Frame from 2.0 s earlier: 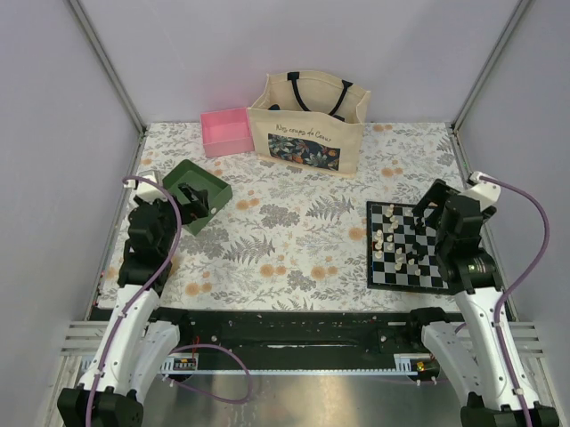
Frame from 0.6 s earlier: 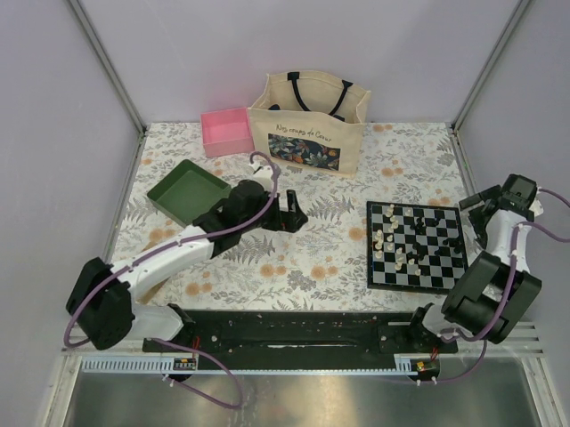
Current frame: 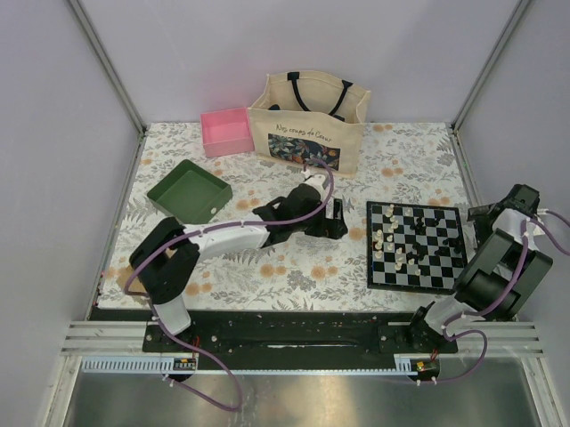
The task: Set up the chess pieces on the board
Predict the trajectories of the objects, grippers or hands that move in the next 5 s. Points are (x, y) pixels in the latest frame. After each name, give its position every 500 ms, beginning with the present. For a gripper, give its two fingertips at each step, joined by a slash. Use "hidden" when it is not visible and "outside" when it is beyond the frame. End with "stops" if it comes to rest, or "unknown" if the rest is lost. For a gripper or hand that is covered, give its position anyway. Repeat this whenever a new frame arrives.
black and white chessboard: (417, 246) (417, 246) (417, 246) (413, 246) (402, 246) (388, 247) (376, 248) (359, 248) (356, 248) stops
black chess piece: (436, 221) (436, 221) (436, 221) (431, 220) (418, 218) (402, 219) (391, 219) (374, 220) (372, 220) stops
black chess piece: (419, 226) (419, 226) (419, 226) (414, 226) (403, 225) (386, 225) (375, 226) (358, 226) (355, 226) stops
black chess piece: (425, 228) (425, 228) (425, 228) (420, 227) (408, 227) (392, 228) (380, 229) (363, 229) (361, 229) stops
robot's left gripper: (321, 225)/(347, 230) (336, 240)/(346, 241) (340, 240)/(346, 241) (337, 240)/(343, 241) (333, 238)/(338, 238) (332, 242)/(336, 242) (320, 245)/(325, 245) (292, 243)/(296, 242) (280, 242)/(284, 242) stops
robot's right gripper: (471, 222)/(477, 248) (473, 241)/(475, 254) (470, 245)/(471, 253) (466, 240)/(468, 248) (450, 231)/(454, 241) (435, 239)/(440, 249) (423, 238)/(429, 249) (400, 239)/(406, 250) (401, 240)/(408, 252) (406, 239)/(413, 249) (393, 236)/(400, 246)

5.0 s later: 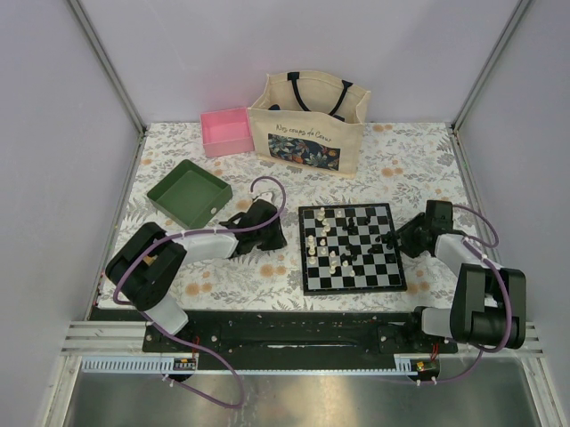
black and white chessboard: (352, 248) (337, 248) (330, 247) stops
black chess piece: (367, 220) (355, 220) (349, 220) (348, 220) (348, 220) (348, 220) (348, 220) (348, 220) (348, 220) (348, 220) (354, 214)
black chess piece: (351, 226) (338, 226) (332, 226) stops
black chess piece: (356, 229) (343, 229) (337, 229) stops
robot's left gripper: (281, 243)/(286, 242) (278, 244)/(282, 243) (267, 243)/(272, 243) (223, 229)/(252, 223) (185, 234)/(219, 228) (178, 237)/(213, 233) (174, 238)/(209, 234) stops
robot's right gripper: (392, 236)/(399, 246) (383, 237)/(390, 247) (374, 237)/(384, 248) (377, 207)/(398, 216) (348, 221)/(372, 224) (347, 204)/(374, 209) (349, 207)/(361, 209) (348, 213)/(359, 215) (346, 218)/(353, 219) (348, 218)/(351, 219) (354, 211)/(357, 211)

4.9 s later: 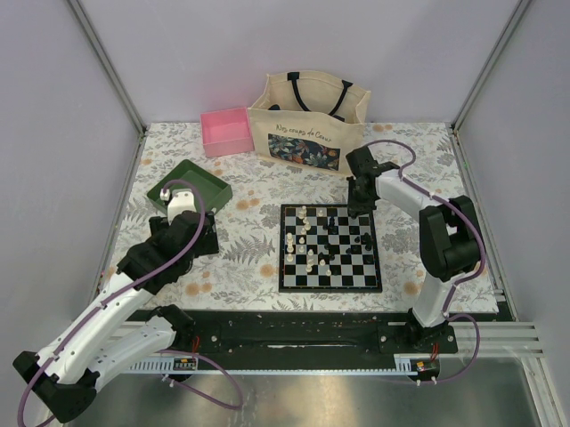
black chess piece: (353, 215) (366, 206) (364, 209) stops
robot's right gripper: (353, 214)/(356, 214) (364, 203)/(367, 203) (362, 209)/(365, 210) (358, 208)/(370, 210) (342, 200)/(357, 200) (326, 224)/(340, 224) (334, 226)/(340, 225) (337, 228)/(344, 227) (341, 227)/(345, 226) (335, 223)/(345, 222) (330, 226)/(341, 224)

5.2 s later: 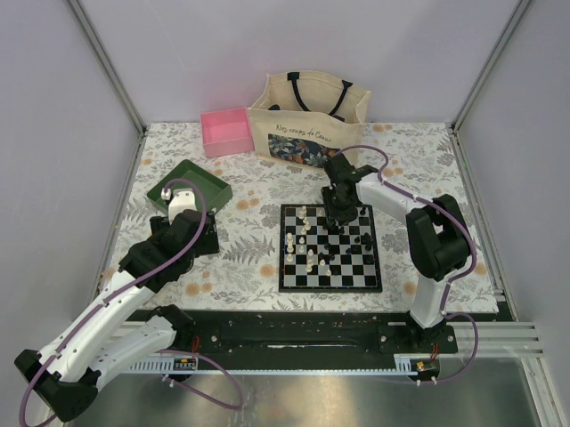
black chess piece: (331, 226) (331, 226) (337, 223) (345, 218) (358, 218) (364, 219) stops
robot's right gripper: (329, 225)/(340, 224) (330, 224)/(338, 223) (331, 224)/(335, 224) (339, 217)/(344, 216) (361, 211)/(365, 211) (364, 216)/(368, 216) (364, 215)/(369, 215) (363, 217)/(369, 218) (361, 217)/(372, 218) (347, 213)/(361, 213) (334, 219)/(347, 219)

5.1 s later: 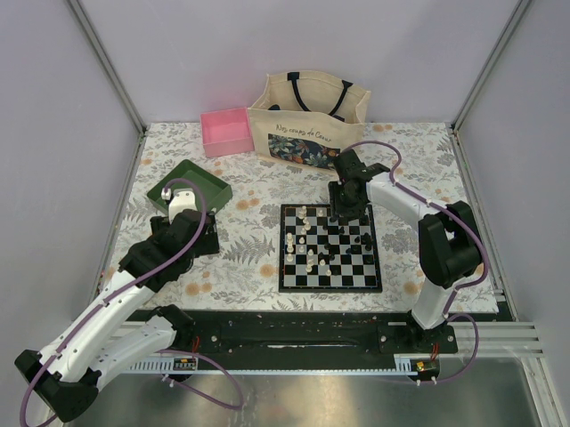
black chess piece: (341, 230) (341, 230) (341, 230) (343, 229) (351, 227) (359, 224) (366, 223) (365, 228) stops
robot's right gripper: (334, 220)/(347, 219) (340, 226)/(350, 225) (340, 227)/(348, 227) (342, 228)/(344, 228) (344, 219)/(346, 219) (369, 216)/(370, 216) (367, 220)/(369, 220) (366, 224)/(368, 224) (366, 226)/(369, 226) (364, 227)/(371, 227) (365, 219)/(375, 220)

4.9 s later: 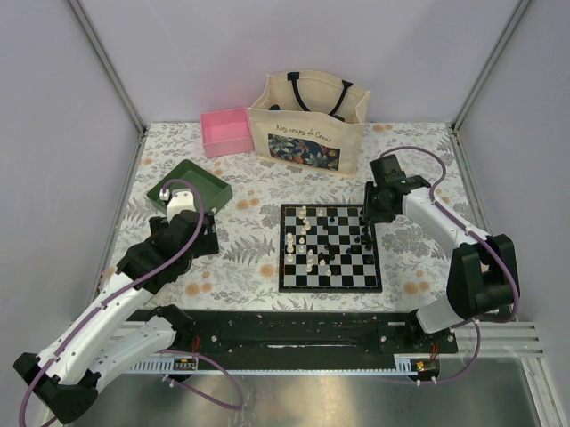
robot's right gripper: (365, 219)/(374, 220) (367, 235)/(377, 236) (365, 236)/(374, 238) (362, 235)/(372, 237) (362, 237)/(370, 238) (363, 235)/(367, 236) (365, 234)/(369, 234) (363, 233)/(371, 234) (363, 235)/(373, 236) (366, 240)/(372, 241) (366, 242)/(370, 242)

